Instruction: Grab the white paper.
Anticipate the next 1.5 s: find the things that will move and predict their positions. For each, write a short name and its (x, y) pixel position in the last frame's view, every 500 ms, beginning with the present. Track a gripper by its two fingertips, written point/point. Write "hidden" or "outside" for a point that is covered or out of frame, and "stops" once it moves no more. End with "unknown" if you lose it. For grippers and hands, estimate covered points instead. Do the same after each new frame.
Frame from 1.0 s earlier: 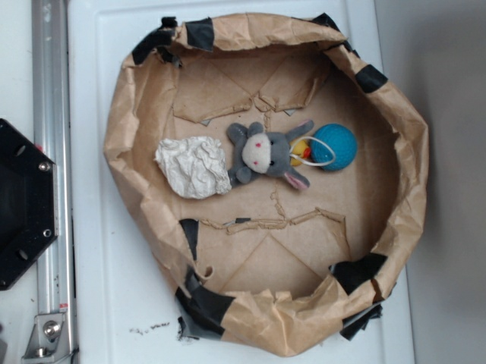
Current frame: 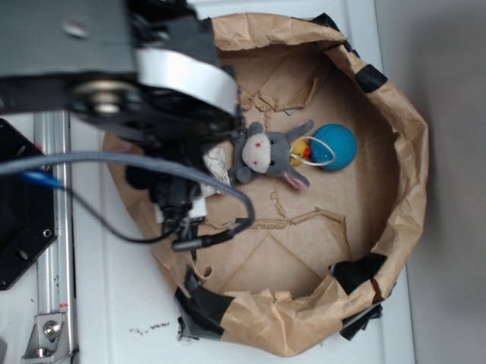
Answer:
crumpled white paper: (194, 167) (194, 167) (200, 166) (243, 165)
black robot gripper: (190, 121)/(187, 203) (196, 130)/(192, 198) (202, 144)/(199, 187) (239, 141)/(237, 187)

